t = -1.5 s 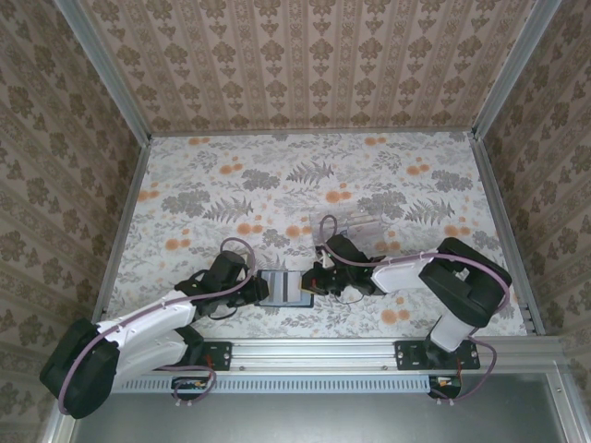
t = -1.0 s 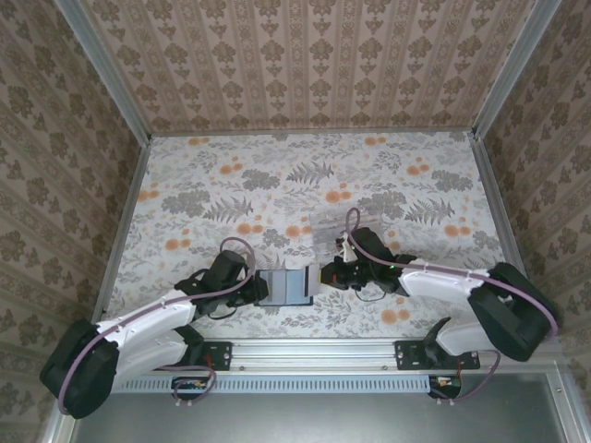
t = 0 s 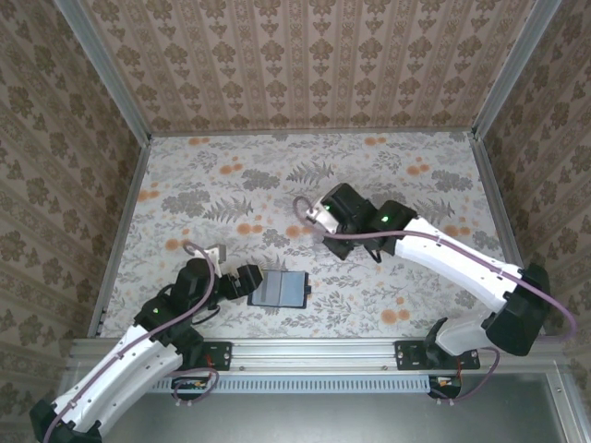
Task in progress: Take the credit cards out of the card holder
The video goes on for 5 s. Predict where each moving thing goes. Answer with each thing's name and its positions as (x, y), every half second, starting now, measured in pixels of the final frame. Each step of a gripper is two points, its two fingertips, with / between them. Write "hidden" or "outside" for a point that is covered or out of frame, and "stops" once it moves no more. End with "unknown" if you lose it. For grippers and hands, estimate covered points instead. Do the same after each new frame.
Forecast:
robot's left gripper: (233, 278)/(258, 271) (232, 280)/(257, 273) (230, 281)/(255, 274) (230, 281)/(255, 274) (230, 282)/(254, 275) (230, 283)/(254, 276) (230, 284)/(254, 277) (231, 284)/(255, 277) (234, 284)/(256, 277) (243, 288)/(261, 281) (253, 283)/(271, 279)
robot's right gripper: (331, 235)/(332, 235) (329, 240)/(329, 239) (333, 236)/(333, 235) (336, 233)/(336, 232) (334, 235)/(334, 234) (334, 234)/(333, 228) (331, 228)/(331, 220) (331, 225)/(330, 217) (326, 228)/(331, 220) (313, 267)/(317, 265) (305, 286)/(309, 284)

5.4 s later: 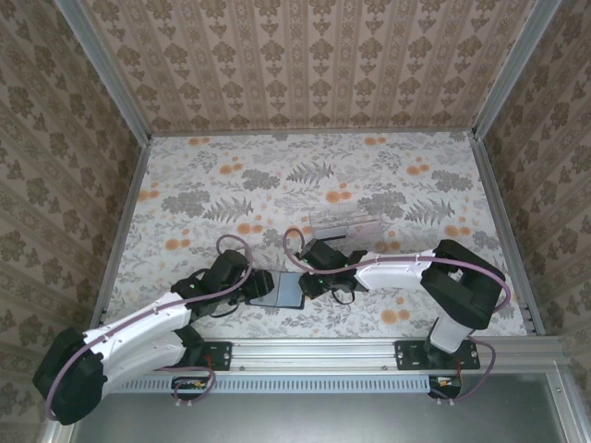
dark card holder with clear sleeves: (275, 289) (274, 289) (273, 289) (272, 289) (272, 288) (273, 288) (274, 288) (274, 289) (275, 288) (276, 287) (288, 285)
white card with black stripe: (264, 288) (263, 288) (262, 288) hidden hidden (271, 286) (272, 286) (272, 286) (273, 286) (276, 285) (288, 283)
robot's left gripper: (253, 286)/(270, 281) (257, 287)/(272, 282) (253, 290)/(268, 286) (261, 288)/(275, 284) (264, 288)/(280, 284) (250, 285)/(267, 281) (252, 286)/(259, 284) (256, 287)/(263, 285) (258, 289)/(264, 288) (257, 289)/(262, 288) (253, 292)/(258, 291)
robot's right gripper: (304, 286)/(308, 284) (303, 286)/(307, 284) (301, 286)/(305, 284) (301, 286)/(305, 284) (299, 285)/(304, 283) (305, 281)/(311, 278) (283, 283)/(288, 282) (276, 287)/(282, 287) (276, 285)/(280, 286) (282, 284)/(283, 285) (299, 282)/(300, 283)

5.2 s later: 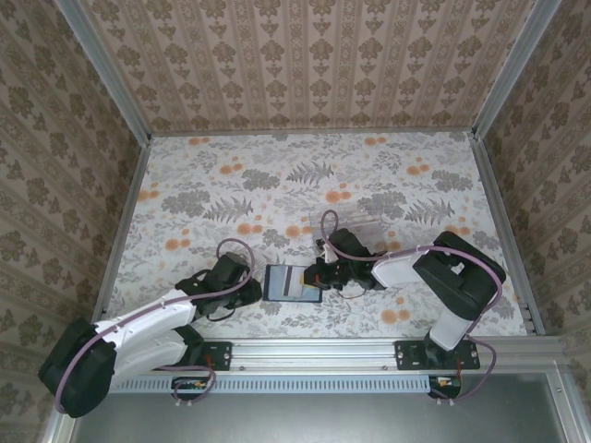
white card with black stripe: (295, 281) (295, 281) (296, 281) (296, 281) (299, 282) (300, 284) (298, 285) (301, 284) (309, 284) (319, 281) (332, 262)
robot's left gripper: (253, 293)/(258, 291) (261, 282)/(266, 281) (273, 287)/(274, 287) (270, 288)/(271, 287) (268, 289)/(268, 289) (269, 282)/(270, 282) (283, 278)/(283, 278) (284, 279)/(285, 279) (282, 281)/(282, 280) (282, 281)/(282, 280) (272, 270)/(283, 268)
robot's right gripper: (302, 281)/(303, 282) (298, 280)/(298, 280) (298, 281)/(299, 282) (304, 278)/(304, 279) (312, 280)/(312, 280) (307, 284)/(307, 284) (306, 284)/(306, 285) (307, 284)/(308, 284) (314, 283)/(314, 283) (328, 282)/(328, 282) (337, 260)/(338, 260)

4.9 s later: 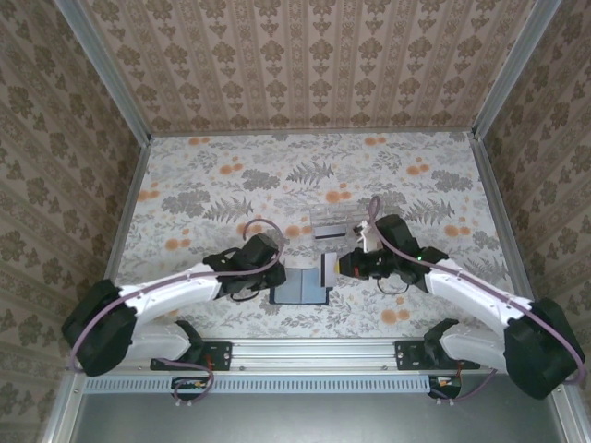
white card with black stripe: (330, 269) (335, 246) hidden hidden hidden hidden hidden hidden hidden hidden hidden
robot's left gripper: (276, 276)/(281, 275) (238, 267)/(265, 260) (225, 272)/(251, 264) (221, 274)/(247, 267) stops
robot's right gripper: (336, 269)/(336, 269) (338, 234)/(339, 234) (328, 232)/(328, 231) (332, 234)/(332, 233) (326, 235)/(326, 234) (334, 238)/(334, 237) (332, 235)/(332, 235) (332, 231)/(332, 224) (335, 221)/(336, 214) (332, 225)/(336, 212) (332, 240)/(336, 223)

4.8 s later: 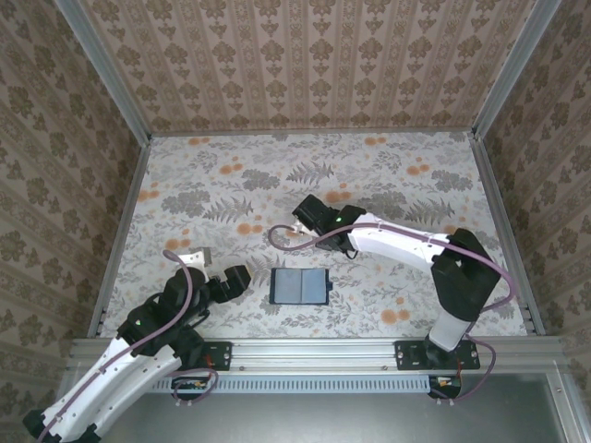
robot's left gripper: (219, 277)/(245, 270) (218, 277)/(245, 269) (219, 278)/(245, 270) (223, 277)/(248, 269) (247, 278)/(267, 271) (264, 283)/(279, 279) (273, 284)/(287, 281) (272, 286)/(285, 283) (275, 286)/(287, 283) (284, 282)/(299, 279) (300, 280)/(314, 280)
robot's right gripper: (331, 234)/(335, 218) (333, 232)/(337, 217) (335, 223)/(339, 209) (338, 223)/(346, 214) (334, 273)/(342, 268) (324, 287)/(332, 283) stops

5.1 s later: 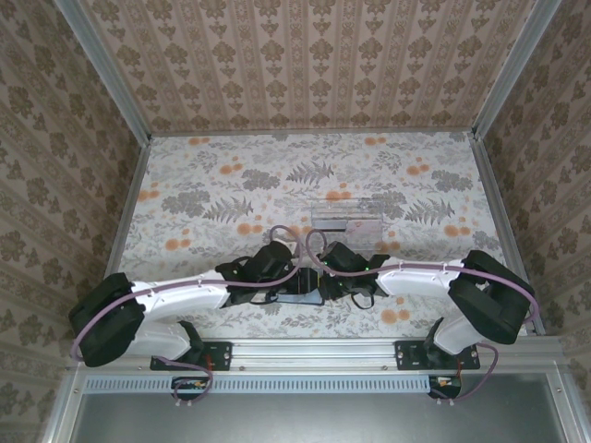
robot's left gripper: (303, 280)/(316, 280) (285, 275)/(297, 274) (274, 282)/(284, 281) (270, 285)/(279, 284) (264, 291)/(273, 290) (268, 291)/(274, 290) stops
robot's right gripper: (323, 288)/(331, 284) (327, 281)/(336, 278) (320, 280)/(324, 279) (315, 282)/(323, 280) (313, 283)/(322, 281) (307, 286)/(315, 284) (317, 284)/(326, 282) (316, 285)/(325, 283) (313, 283)/(322, 281) (314, 284)/(324, 282) (309, 284)/(319, 282)

